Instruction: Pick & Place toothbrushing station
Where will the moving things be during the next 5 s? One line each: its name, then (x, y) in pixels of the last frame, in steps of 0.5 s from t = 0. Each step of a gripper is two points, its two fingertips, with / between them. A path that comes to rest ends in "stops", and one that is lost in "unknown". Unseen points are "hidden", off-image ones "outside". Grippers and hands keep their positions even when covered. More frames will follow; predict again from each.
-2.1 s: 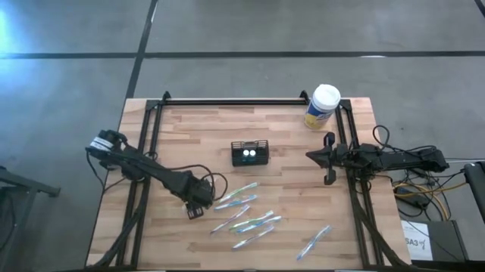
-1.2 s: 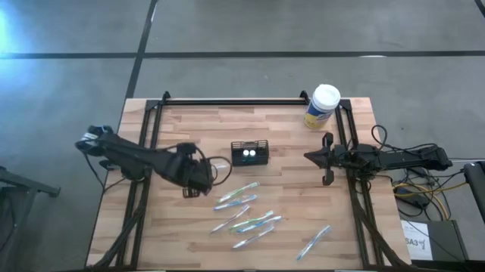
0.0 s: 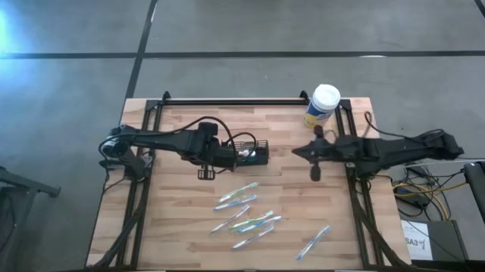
pale pink toothbrush: (231, 153) (232, 153) (234, 152) (236, 152) (237, 152) (236, 152) (239, 150) (248, 146) (257, 143) (256, 144) (260, 150)
robot's left gripper: (212, 149)/(212, 149) (214, 148)/(214, 148) (217, 148)/(217, 149) (219, 148)/(219, 149) (219, 148)/(219, 148) (220, 146)/(220, 150) (210, 135)/(211, 145) (209, 141)/(210, 151) (200, 148)/(201, 156) (195, 154)/(196, 158) (203, 148)/(203, 149)
robot's right gripper: (291, 152)/(291, 152) (261, 152)/(261, 145) (250, 156)/(250, 144) (246, 153)/(246, 144) (246, 151)/(246, 150) (246, 151)/(246, 150) (252, 149)/(252, 149) (268, 149)/(268, 148) (273, 149)/(273, 149) (273, 150)/(273, 150) (273, 153)/(273, 153)

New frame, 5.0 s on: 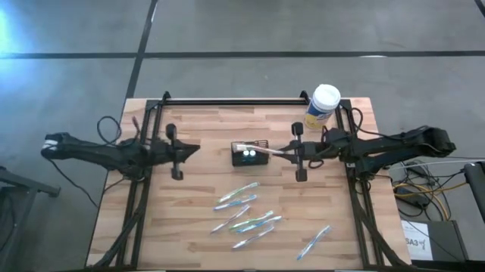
pale pink toothbrush: (260, 150) (257, 150) (257, 149) (256, 148) (256, 148) (250, 144) (236, 144) (218, 147) (200, 150) (202, 148) (214, 138)
robot's left gripper: (203, 148)/(203, 149) (226, 135)/(228, 147) (248, 134)/(247, 149) (255, 137)/(253, 152) (256, 141)/(255, 147) (253, 142)/(253, 143) (229, 138)/(229, 140) (211, 144)/(210, 145) (201, 146)/(201, 148) (201, 145)/(201, 147) (222, 135)/(222, 136)
robot's right gripper: (273, 153)/(273, 153) (268, 152)/(268, 152) (268, 153)/(268, 152) (268, 151)/(268, 151) (267, 150)/(267, 149) (267, 147)/(267, 143) (286, 145)/(286, 139) (307, 145)/(307, 145) (310, 151)/(310, 151) stops

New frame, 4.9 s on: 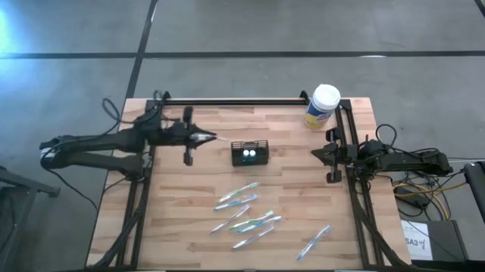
pale pink toothbrush: (209, 137) (233, 141) (236, 142) (238, 145) stops
robot's left gripper: (215, 134)/(215, 136) (237, 139)/(237, 140) (240, 139)/(240, 140) (241, 143)/(241, 144) (241, 144)/(241, 146) (241, 138)/(241, 148) (219, 128)/(219, 142) (197, 144)/(197, 144) (197, 152)/(197, 152) stops
robot's right gripper: (311, 152)/(311, 152) (311, 152)/(311, 152) (311, 153)/(311, 153) (311, 153)/(311, 153) (310, 153)/(310, 153) (310, 153)/(310, 153) (310, 153)/(310, 153) (310, 153)/(310, 153) (311, 152)/(311, 152) (311, 148)/(311, 148) (296, 155)/(296, 155)

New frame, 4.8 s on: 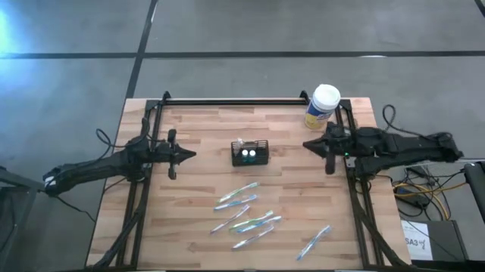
blue toothbrush: (314, 242) hidden hidden hidden hidden (314, 242) (314, 241) (305, 232) (280, 219) (262, 193) (256, 177)
robot's right gripper: (301, 146)/(301, 146) (287, 184)/(287, 184) (290, 225)/(290, 225) (305, 242)/(305, 242) (310, 245)/(310, 245) (318, 244)/(315, 236) (319, 240)/(314, 232) (308, 228)/(307, 227) (288, 213)/(288, 213) (266, 189)/(266, 188) (266, 177)/(266, 177)

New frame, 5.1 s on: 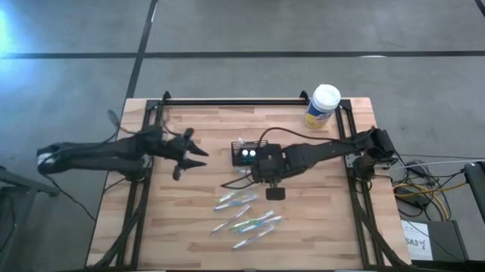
blue toothbrush: (255, 175) (253, 172) (252, 171) (252, 171) (252, 171) (250, 169) (240, 165) (220, 162) (199, 162) (197, 159) (212, 164)
robot's left gripper: (210, 156)/(208, 164) (231, 158)/(229, 167) (238, 164)/(235, 172) (240, 165)/(238, 170) (239, 166)/(239, 167) (238, 164)/(238, 165) (223, 161)/(222, 163) (194, 160)/(194, 162) (177, 159)/(177, 161) (178, 155)/(178, 156) (190, 156)/(189, 158)
robot's right gripper: (265, 176)/(265, 175) (261, 174)/(261, 173) (260, 172)/(260, 171) (259, 172)/(259, 171) (259, 171)/(259, 171) (258, 172)/(257, 167) (259, 168)/(259, 161) (253, 164)/(253, 157) (239, 159)/(240, 151) (227, 161)/(227, 150) (224, 163)/(223, 151)

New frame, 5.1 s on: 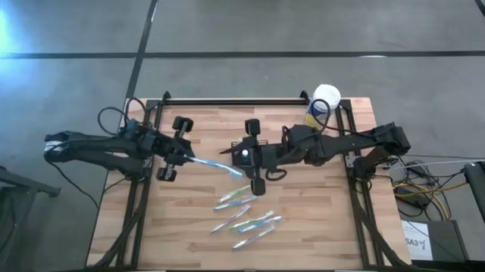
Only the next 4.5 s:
blue toothbrush: (216, 165) (223, 165) (226, 166) (227, 167) (242, 163) (265, 158) (285, 152) (298, 146) (304, 147) (304, 149)
robot's left gripper: (191, 156)/(190, 157) (197, 156)/(196, 158) (200, 156)/(199, 158) (205, 156)/(204, 161) (201, 159)/(196, 169) (202, 152)/(202, 153) stops
robot's right gripper: (225, 166)/(223, 154) (226, 167)/(225, 155) (226, 168)/(225, 160) (225, 166)/(225, 165) (234, 162)/(234, 162) (263, 154)/(263, 154) (284, 149)/(284, 148) (294, 144)/(294, 143) (301, 148)/(301, 147) (301, 150)/(301, 149)

